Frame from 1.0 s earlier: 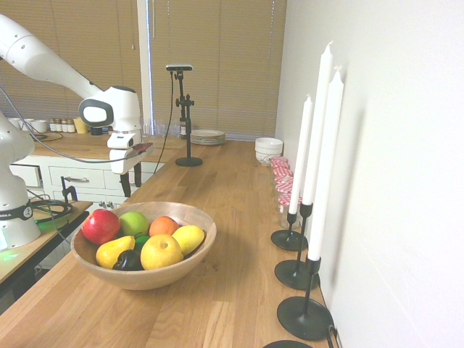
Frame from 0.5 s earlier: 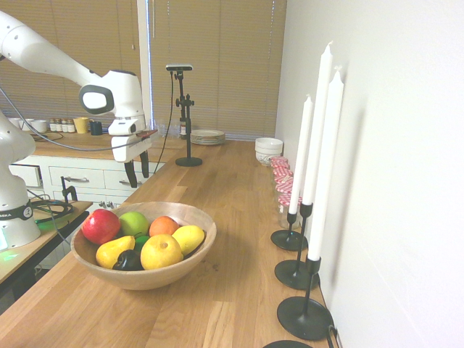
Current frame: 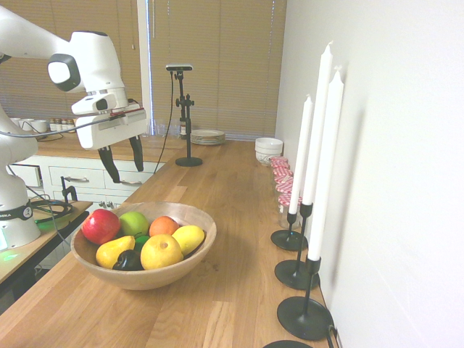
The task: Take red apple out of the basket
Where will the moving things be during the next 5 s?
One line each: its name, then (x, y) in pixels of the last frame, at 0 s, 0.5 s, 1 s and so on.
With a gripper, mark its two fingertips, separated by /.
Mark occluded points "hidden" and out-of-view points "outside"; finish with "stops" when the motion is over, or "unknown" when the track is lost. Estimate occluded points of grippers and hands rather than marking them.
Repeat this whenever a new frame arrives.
red apple: (101, 227) (101, 227) (101, 227) (103, 227) (105, 228) (106, 227) (129, 164) (165, 152) (177, 167) (183, 184) (188, 202)
robot gripper: (117, 183)/(141, 171) (85, 204)/(123, 189) (72, 220)/(112, 205) (84, 234)/(120, 218) (89, 242)/(125, 225) (92, 243)/(125, 226) (120, 177)/(143, 161) (163, 161)/(172, 148) (176, 174)/(183, 163) (182, 191)/(188, 180) (187, 208)/(194, 196)

